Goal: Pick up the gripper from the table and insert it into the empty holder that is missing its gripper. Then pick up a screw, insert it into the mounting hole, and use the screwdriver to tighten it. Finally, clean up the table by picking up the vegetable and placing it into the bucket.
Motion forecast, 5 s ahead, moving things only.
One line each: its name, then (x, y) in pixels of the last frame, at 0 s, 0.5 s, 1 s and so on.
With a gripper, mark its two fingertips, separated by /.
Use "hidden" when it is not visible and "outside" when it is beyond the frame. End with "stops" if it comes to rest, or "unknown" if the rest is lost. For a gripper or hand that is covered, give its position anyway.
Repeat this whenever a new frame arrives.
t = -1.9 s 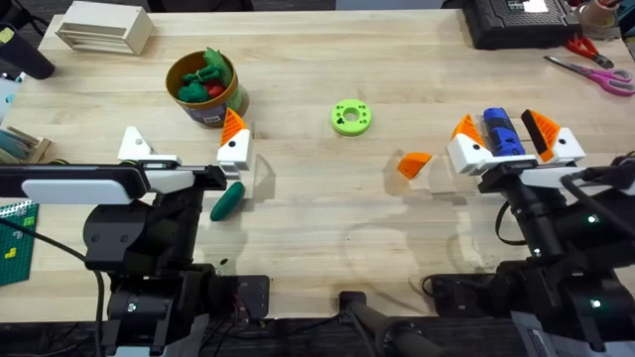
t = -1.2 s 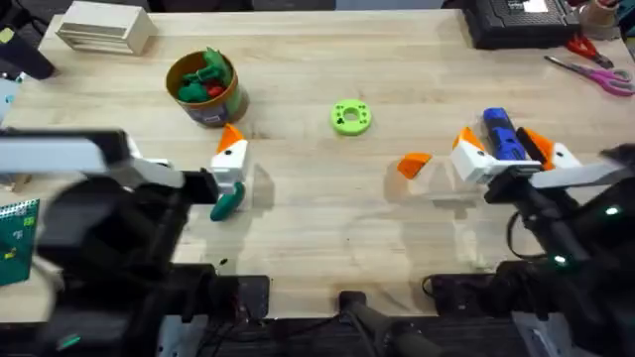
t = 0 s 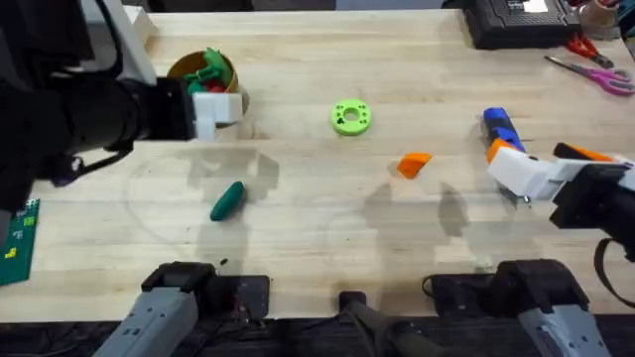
robot's left gripper: (161, 103)/(222, 102) (214, 43)/(271, 57) (275, 102)/(325, 145) (277, 131)/(321, 161) (277, 131)/(321, 160) (271, 129)/(316, 156) (309, 151)/(343, 196) (313, 156)/(345, 202) stops
robot's right gripper: (494, 145)/(551, 149) (484, 173)/(539, 177) (484, 174)/(539, 178) (484, 174)/(539, 178) (484, 174)/(539, 178) (484, 174)/(539, 178) (495, 143)/(550, 151) (471, 135)/(520, 140) (427, 156)/(471, 139) (399, 175)/(428, 150) (412, 167)/(418, 161)

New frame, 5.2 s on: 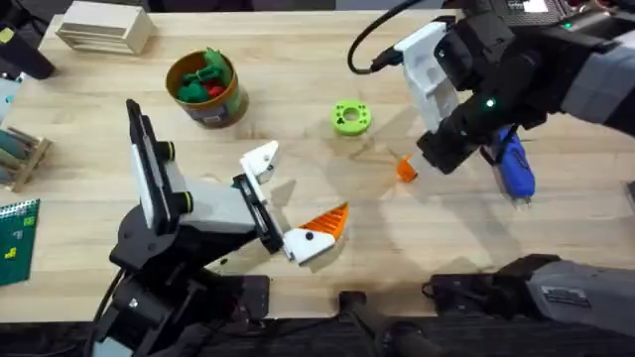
orange gripper finger: (409, 168) (375, 127) (343, 112) (314, 135) (285, 158) (282, 157) (279, 157) (280, 157) (287, 159) stops
robot's left gripper: (314, 156)/(346, 203) (314, 156)/(345, 203) (314, 156)/(346, 203) (313, 156)/(345, 202) (311, 153)/(344, 199) (310, 153)/(343, 197) (308, 152)/(342, 194) (306, 150)/(341, 191) (313, 156)/(345, 202) stops
robot's right gripper: (416, 164)/(416, 164) (451, 83)/(451, 83) (337, 135)/(337, 135) (312, 159)/(312, 159) (299, 155)/(299, 155) (286, 155)/(286, 155) (284, 153)/(284, 153) (280, 149)/(280, 149) (269, 137)/(278, 150) (287, 94)/(301, 116) (317, 63)/(350, 75)

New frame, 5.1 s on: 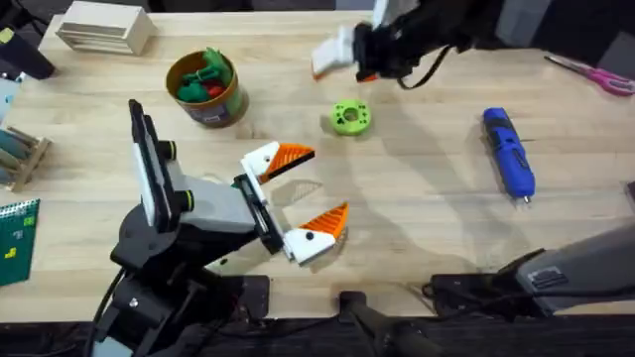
small black screw: (340, 121) hidden hidden hidden hidden hidden hidden hidden (319, 119) hidden hidden
robot's right gripper: (318, 76)/(354, 78) (330, 120)/(347, 111) (328, 118)/(342, 110) (330, 122)/(341, 116) (336, 117)/(339, 116) (337, 119)/(337, 119) (339, 112)/(339, 112) (355, 112)/(355, 112) (310, 111)/(310, 111) (269, 141)/(269, 141) (265, 145)/(265, 145)

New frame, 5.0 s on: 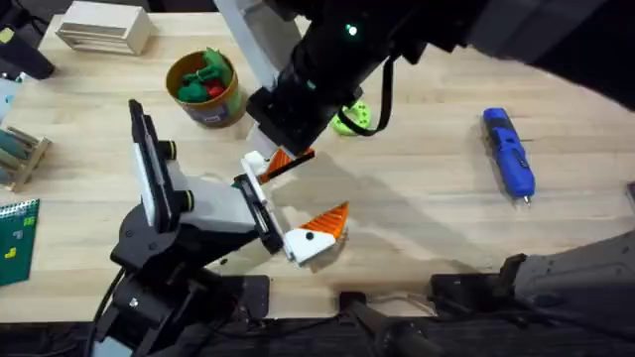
orange gripper finger: (287, 159) (287, 159) (287, 159) (287, 159) (287, 159) (287, 159) (293, 167) (304, 180) stops
small black screw: hidden hidden hidden (267, 158) hidden hidden (272, 167) (281, 183) stops
robot's left gripper: (314, 157)/(346, 204) (314, 157)/(346, 204) (314, 157)/(346, 204) (314, 157)/(346, 204) (314, 157)/(346, 204) (314, 157)/(346, 204) (315, 158)/(345, 203) (329, 179)/(329, 179) stops
robot's right gripper: (265, 145)/(265, 145) (265, 146)/(265, 146) (265, 148)/(265, 148) (259, 153)/(259, 153) (248, 164)/(289, 123) (297, 144)/(347, 105) (376, 194)/(420, 156) (399, 198)/(441, 166) (470, 123)/(524, 124) (479, 140)/(524, 128) (486, 136)/(528, 126)

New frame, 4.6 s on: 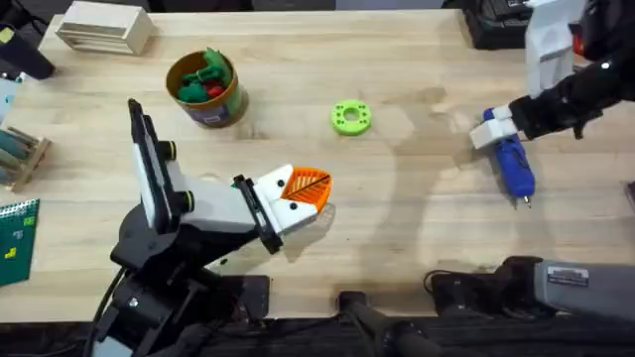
blue electric screwdriver: (509, 155) (509, 155) (522, 144) (547, 126) (529, 79) (391, 71) (295, 77) (273, 87) (273, 90) (272, 93) (266, 79)
robot's right gripper: (477, 142)/(520, 129) (483, 137)/(522, 127) (490, 133)/(492, 132) (537, 94)/(537, 94) outside outside (267, 21)/(267, 20) (245, 47)/(245, 47) (245, 48)/(245, 48) (244, 56)/(244, 56) (237, 58)/(237, 57)

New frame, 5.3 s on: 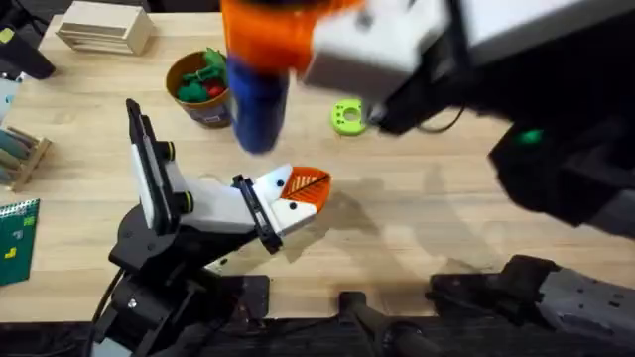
orange gripper finger: (304, 180) (303, 178) (303, 178) (298, 177) (282, 155) (222, 144) hidden hidden hidden hidden hidden
small black screw: (281, 183) (280, 182) (280, 182) (277, 178) (262, 155) hidden hidden hidden hidden hidden hidden
blue electric screwdriver: (260, 55) (326, 57) hidden (429, 104) stops
robot's left gripper: (329, 178)/(329, 178) (328, 177)/(328, 177) (328, 177)/(328, 177) (328, 177)/(328, 177) (309, 150)/(343, 196) (233, 149)/(286, 168) (198, 162)/(252, 178) (201, 180)/(249, 195) (215, 200)/(239, 206) (222, 173)/(222, 173) (195, 41)/(195, 41)
robot's right gripper: outside outside (406, 104)/(406, 104) (404, 134)/(417, 93) (407, 103)/(454, 69) (397, 103)/(443, 72) (396, 109)/(440, 78) (396, 109)/(440, 78) (396, 109)/(440, 78) (392, 113)/(434, 83) (392, 112)/(434, 82)

